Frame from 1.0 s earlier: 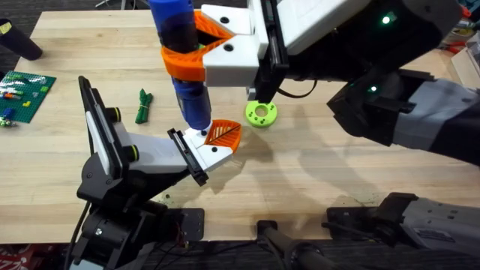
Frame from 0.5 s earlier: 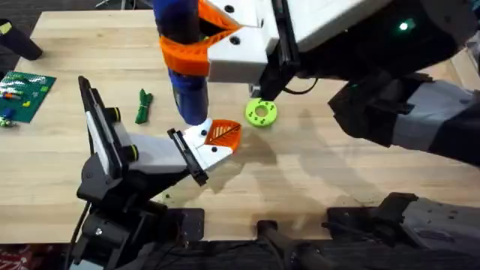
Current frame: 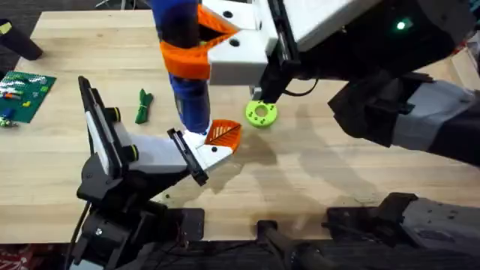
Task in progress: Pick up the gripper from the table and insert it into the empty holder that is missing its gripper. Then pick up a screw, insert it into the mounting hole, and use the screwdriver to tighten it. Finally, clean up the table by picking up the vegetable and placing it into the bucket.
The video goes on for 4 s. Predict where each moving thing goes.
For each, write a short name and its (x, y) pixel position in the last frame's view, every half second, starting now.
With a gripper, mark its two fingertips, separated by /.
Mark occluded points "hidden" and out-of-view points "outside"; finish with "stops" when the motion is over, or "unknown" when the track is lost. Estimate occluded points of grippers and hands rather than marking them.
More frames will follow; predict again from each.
right gripper: (163, 51)/(171, 19) (171, 54)/(179, 21) (171, 56)/(178, 23) (170, 56)/(178, 23) (168, 59)/(175, 27) stops

